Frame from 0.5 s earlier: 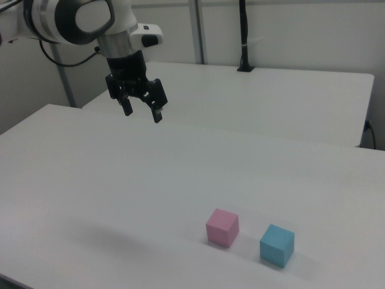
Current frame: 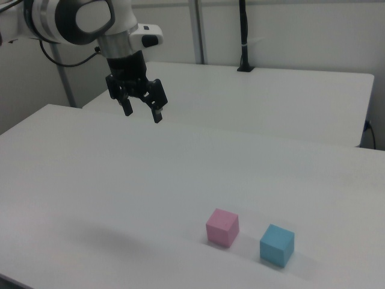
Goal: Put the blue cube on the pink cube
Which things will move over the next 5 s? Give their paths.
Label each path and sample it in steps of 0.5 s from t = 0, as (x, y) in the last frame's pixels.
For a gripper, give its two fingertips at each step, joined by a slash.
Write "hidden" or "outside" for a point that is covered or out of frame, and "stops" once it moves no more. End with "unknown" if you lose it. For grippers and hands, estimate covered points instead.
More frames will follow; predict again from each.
blue cube: (277, 246) (277, 246) (277, 246) (277, 246) (277, 246) (276, 239) (273, 231) (271, 223) (244, 204) (233, 207) (223, 211)
gripper: (157, 121)/(131, 115) (161, 125)/(133, 119) (228, 174)/(189, 171) (279, 227)/(242, 215) (289, 240)/(257, 225) (294, 245)/(262, 229) (289, 252)/(268, 241) (281, 229)/(261, 220) (253, 207)/(233, 198) (233, 206)/(215, 199) (229, 213)/(210, 206)

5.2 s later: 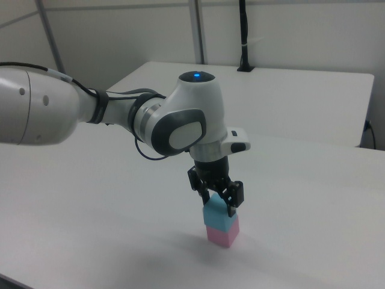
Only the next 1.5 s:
gripper: (231, 214)/(208, 205) (233, 210)/(205, 198) (192, 142)/(166, 133) (162, 121)/(136, 114)

